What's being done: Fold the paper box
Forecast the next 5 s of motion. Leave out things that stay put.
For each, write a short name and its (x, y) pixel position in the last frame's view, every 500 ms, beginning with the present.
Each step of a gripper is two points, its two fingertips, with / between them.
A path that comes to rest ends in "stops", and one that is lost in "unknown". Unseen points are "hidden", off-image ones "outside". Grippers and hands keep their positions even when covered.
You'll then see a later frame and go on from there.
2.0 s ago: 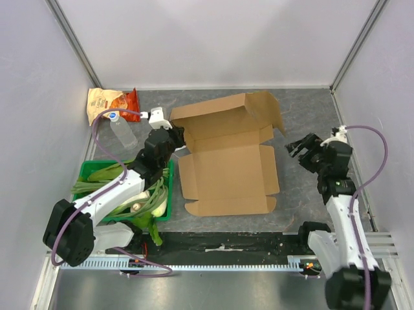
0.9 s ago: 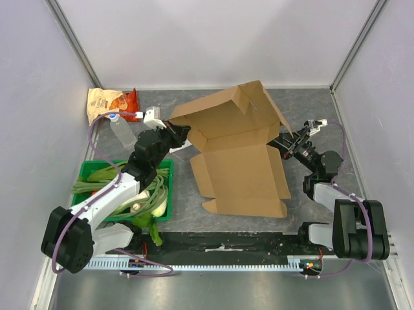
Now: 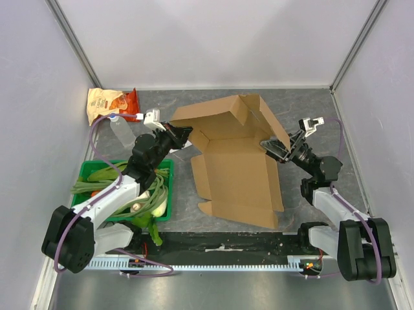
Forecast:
brown cardboard box: (234, 156) (231, 155) (227, 160) (225, 168) (226, 173) (228, 170) (231, 167) (232, 170) (232, 173) stops
robot's left gripper: (191, 127)/(191, 127) (188, 126)/(188, 126) (182, 129)/(182, 129) (187, 134)/(187, 134) (192, 139)/(192, 139) (194, 134)/(194, 134) (199, 136)/(199, 136) (201, 135)/(201, 135) (199, 139)/(199, 139) stops
robot's right gripper: (261, 142)/(257, 143) (259, 139)/(258, 140) (267, 152)/(277, 159) (285, 153)/(300, 159) (269, 154)/(286, 154) (272, 144)/(272, 144) (278, 146)/(278, 146) (273, 145)/(282, 143) (276, 167)/(291, 169) (277, 162)/(288, 165) (274, 168)/(289, 172)

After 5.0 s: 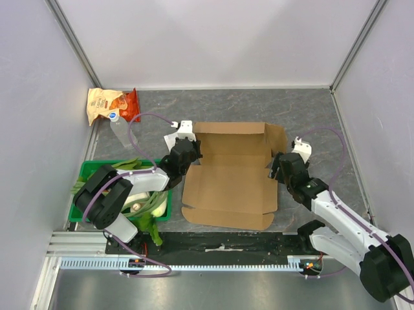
brown cardboard box: (233, 174) (233, 172) (228, 165) (226, 153) (229, 157) (231, 161) (233, 166) (230, 174) (228, 177) (232, 178) (233, 178)
robot's left gripper: (199, 141)/(199, 141) (198, 141)/(198, 141) (191, 138)/(191, 138) (186, 130)/(186, 130) (190, 132)/(190, 132) (191, 135)/(191, 135) (196, 137)/(196, 137) (198, 140)/(198, 140) (200, 141)/(200, 141) (202, 143)/(202, 143) (203, 142)/(203, 142)
robot's right gripper: (273, 168)/(289, 173) (274, 177)/(281, 180) (266, 172)/(266, 172) (261, 161)/(261, 161) (264, 158)/(278, 162) (270, 152)/(291, 151) (273, 142)/(277, 142) (272, 157)/(272, 157) (259, 165)/(261, 165) (245, 167)/(262, 164) (300, 149)/(322, 159)

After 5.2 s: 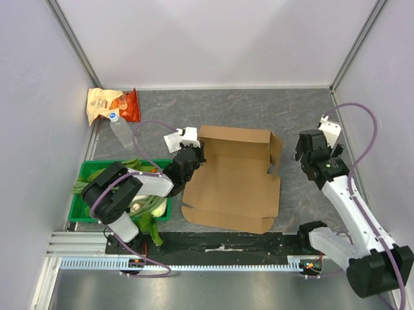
robot's right gripper: (303, 153)/(325, 161) (269, 156)/(287, 153) (263, 153)/(281, 148) (258, 159)/(275, 153) (256, 159)/(274, 152) (258, 156)/(277, 151) (295, 151)/(316, 157) (271, 162)/(290, 159) (264, 157)/(282, 153) (260, 151)/(275, 148) (261, 148)/(272, 146)

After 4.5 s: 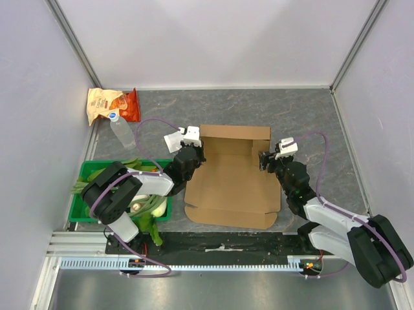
brown cardboard box: (234, 176) (232, 177) (234, 176) (231, 177) (233, 179) (234, 180) (235, 180) (234, 180) (230, 160) (248, 150) (240, 153)
robot's left gripper: (203, 142)/(203, 142) (203, 142)/(203, 142) (202, 142)/(202, 142) (200, 143)/(200, 143) (203, 144)/(203, 144) (197, 146)/(211, 146) (181, 155)/(190, 156) (210, 184)/(214, 189) (234, 204)/(239, 226) (232, 186)/(236, 204) (206, 167)/(224, 177)
robot's right gripper: (260, 151)/(275, 148) (261, 148)/(272, 146) (267, 143)/(267, 143) (266, 146)/(266, 146) (262, 148)/(281, 152) (262, 161)/(284, 163) (269, 182)/(288, 191) (267, 216)/(273, 218) (260, 196)/(260, 196) stops

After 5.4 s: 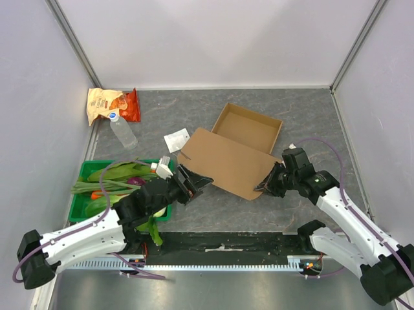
brown cardboard box: (234, 151) (235, 151) (241, 146) (229, 139) (218, 135) (235, 155) (229, 155) (236, 149) (254, 137) (262, 135) (269, 137)
robot's left gripper: (203, 189)/(211, 179) (218, 183)/(220, 178) (220, 167)/(220, 167) (196, 155)/(196, 155) (188, 149)/(188, 149) (182, 148)/(182, 148) (174, 139)/(183, 152) (159, 112)/(177, 124) (165, 130)/(174, 128) (181, 137)/(194, 140) (185, 141)/(194, 146)
robot's right gripper: (255, 189)/(255, 189) (255, 189)/(255, 189) (253, 175)/(271, 175) (241, 128)/(257, 111) (212, 126)/(218, 97) (196, 125)/(197, 112) (196, 116)/(196, 116) (255, 94)/(255, 94) (294, 95)/(294, 95) (310, 96)/(310, 96) (316, 98)/(316, 98)

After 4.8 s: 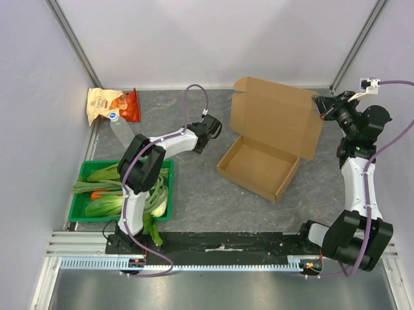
brown cardboard box: (269, 137) (270, 137) (270, 136) (268, 134) (258, 136) (245, 140) (243, 142) (242, 140) (244, 150) (245, 155) (240, 150)
red and white packet: (178, 140) (177, 140) (174, 137) (188, 137) (220, 139) (245, 158) (230, 170) (228, 174) (234, 188) (238, 195) (231, 188)
robot's left gripper: (185, 144)/(193, 148) (186, 140)/(192, 144) (188, 140)/(188, 140) (188, 134)/(188, 134) (220, 129)/(220, 129) (246, 154)/(246, 154) (217, 151)/(224, 153) (180, 128)/(196, 129) (203, 124)/(206, 127) (206, 133)/(208, 136) (205, 128)/(205, 128)
robot's right gripper: (315, 96)/(315, 96) (316, 97)/(316, 97) (316, 98)/(316, 98) (314, 97)/(314, 97) (298, 99)/(298, 99) (285, 103)/(285, 103) (284, 106)/(284, 106) (282, 101)/(282, 101) (278, 111)/(278, 111) (280, 104)/(280, 104) (275, 106)/(285, 104)

